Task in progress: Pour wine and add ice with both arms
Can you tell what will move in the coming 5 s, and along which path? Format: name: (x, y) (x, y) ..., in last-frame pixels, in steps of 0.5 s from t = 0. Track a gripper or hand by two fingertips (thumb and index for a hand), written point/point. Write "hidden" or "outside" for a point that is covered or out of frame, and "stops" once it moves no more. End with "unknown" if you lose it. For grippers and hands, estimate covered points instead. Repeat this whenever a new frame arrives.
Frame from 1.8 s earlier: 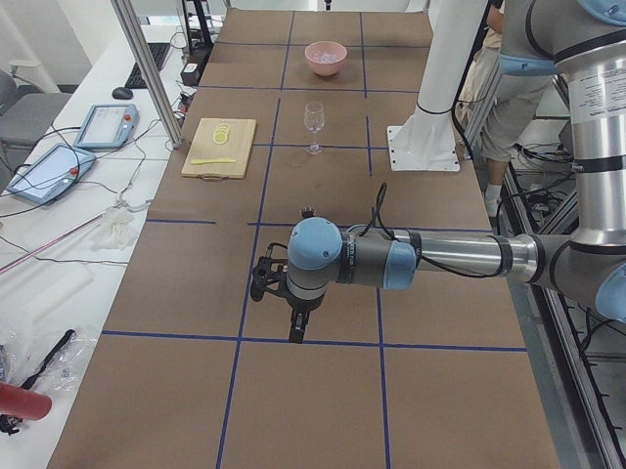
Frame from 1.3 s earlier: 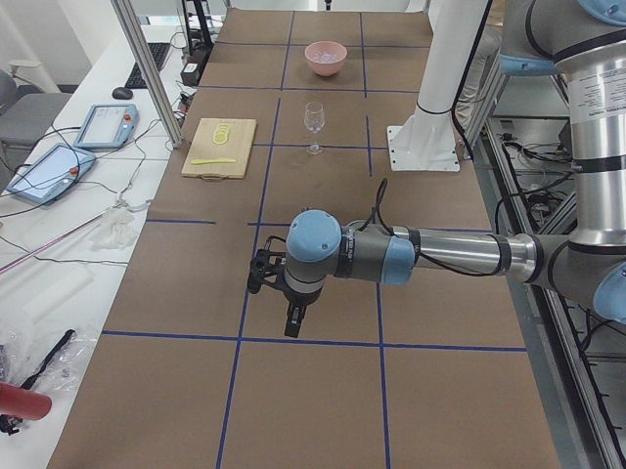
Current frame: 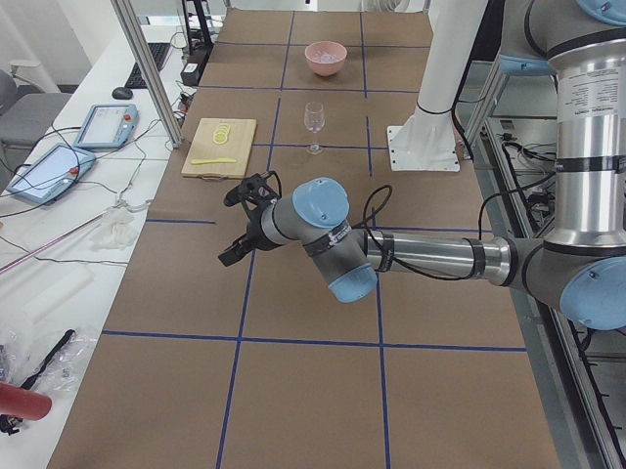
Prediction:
steel jigger: hidden (307, 223) (307, 223) (307, 223) (307, 223) (307, 223) (307, 223) (307, 223) (307, 217) (308, 204) (308, 192)
hand on the left: outside outside outside outside outside (104, 5)/(100, 7) (95, 35)/(90, 39) (87, 65)/(79, 73) (83, 82)/(74, 90) stops
robot's left gripper: (224, 256)/(252, 234) (237, 213)/(260, 193) (266, 204)/(281, 183) (287, 206)/(298, 186) (301, 217)/(309, 197) (301, 229)/(308, 209) (302, 231)/(308, 215) (303, 228)/(305, 221) (303, 228)/(305, 222) (303, 226)/(304, 222) (302, 205)/(304, 202)

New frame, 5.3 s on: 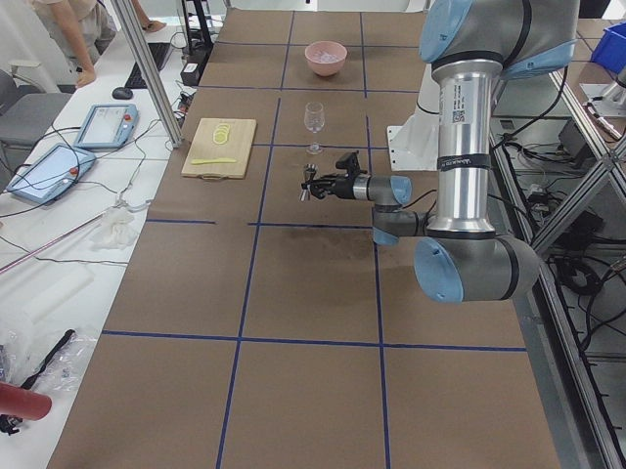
steel jigger: (308, 184) (307, 159) (306, 144) (305, 135) (304, 127) (303, 121) (303, 114) (303, 110) (304, 107) stops
hand on the left: (89, 80)/(75, 86) (89, 80)/(76, 86) (87, 69)/(78, 75) (83, 51)/(81, 57) (82, 36)/(86, 42) (97, 60)/(104, 62) (113, 85)/(122, 82) (120, 94)/(130, 91) stops
robot's left gripper: (302, 184)/(305, 182) (301, 156)/(304, 154) (301, 143)/(304, 141) (299, 136)/(303, 134) (298, 131)/(302, 130) (295, 122)/(298, 121) (295, 116)/(298, 117) (299, 113)/(302, 115) (299, 107)/(301, 111) (299, 103)/(300, 108) (299, 101)/(300, 107)

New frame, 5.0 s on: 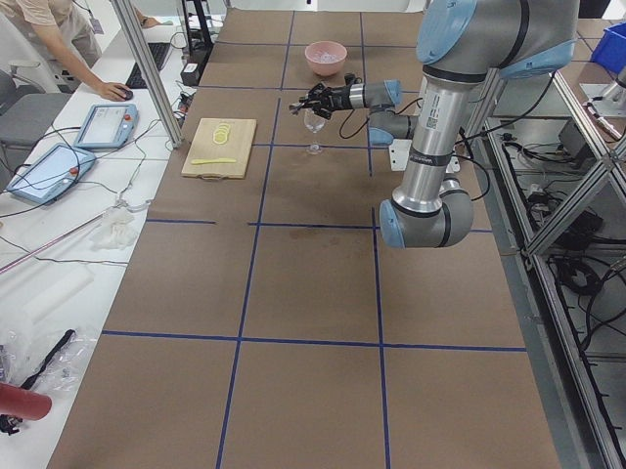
steel jigger: (304, 104) (304, 97) (304, 118) (305, 143) (305, 168) (303, 198) (303, 216) (306, 218) (310, 219) stops
hand on the left: (121, 94)/(131, 92) (121, 94)/(131, 93) (119, 90)/(129, 88) (117, 87)/(126, 84) (115, 84)/(124, 80) (118, 90)/(127, 87) (117, 91)/(126, 87) (111, 84)/(120, 78) (105, 77)/(113, 68) outside outside
robot's left gripper: (299, 101)/(300, 106) (299, 94)/(301, 99) (300, 102)/(303, 105) (300, 133)/(303, 132) (301, 175)/(304, 172) (298, 213)/(301, 208) (297, 222)/(299, 217) (301, 222)/(303, 217) (305, 223)/(308, 218) (308, 224)/(310, 219) (307, 228)/(314, 214)

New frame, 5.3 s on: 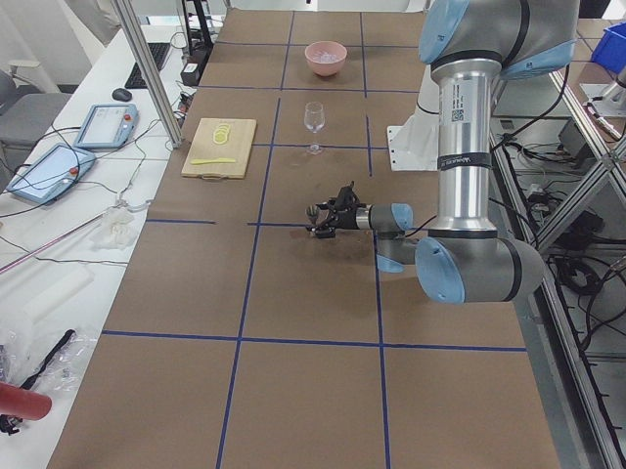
robot's left gripper: (306, 228)/(315, 209) (300, 222)/(307, 200) (295, 207)/(304, 184) (260, 202)/(275, 183) (212, 217)/(232, 203) (178, 247)/(204, 233) (240, 325)/(258, 295) (293, 354)/(301, 320) (291, 333)/(300, 299) (279, 322)/(290, 289) (274, 317)/(285, 285)
robot's right gripper: (310, 7)/outside (310, 7)/outside (310, 8)/outside (309, 8)/outside (310, 8)/(307, 0) (310, 8)/(307, 0) (310, 9)/(308, 1) (310, 9)/(307, 1) (309, 7)/(306, 1) (313, 22)/(310, 16) (323, 37)/(321, 31)

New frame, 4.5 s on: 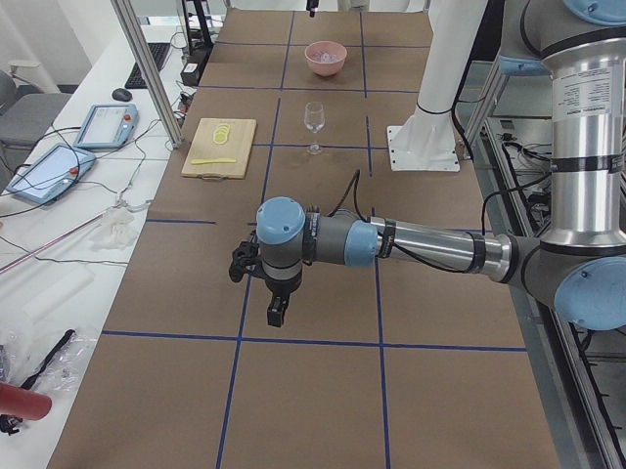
clear ice cube: (325, 59) (325, 59) (325, 59) (325, 59) (324, 59) (321, 57) (317, 56) (315, 65) (312, 80) (313, 90) (314, 99)
robot's right gripper: (313, 20)/(309, 14) (323, 37)/(321, 30) (323, 51)/(323, 46) (324, 59)/(323, 53) (326, 63)/(325, 57) (326, 62)/(326, 59) (323, 58)/(322, 55) (310, 64)/(309, 61) (312, 82)/(312, 79) (313, 96)/(313, 92) (312, 104)/(312, 100)

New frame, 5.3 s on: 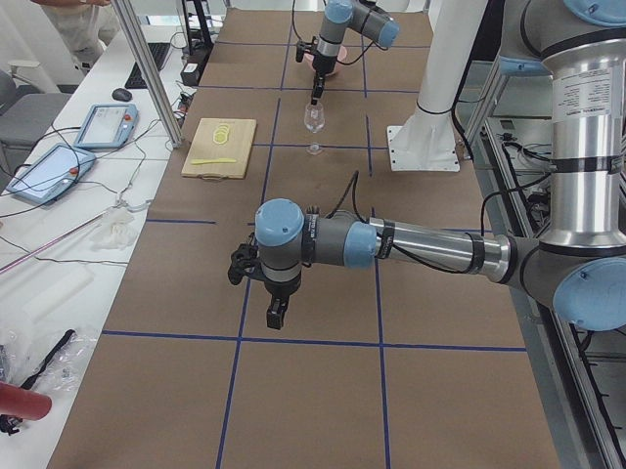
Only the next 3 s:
clear ice cube: (314, 105) (316, 106) (315, 113) (315, 120) (314, 126) stops
robot's right gripper: (313, 106)/(313, 102) (316, 108)/(316, 96) (303, 92)/(302, 79) (292, 50)/(287, 39) (305, 23)/(300, 13) (323, 16)/(319, 7) (328, 15)/(324, 6)

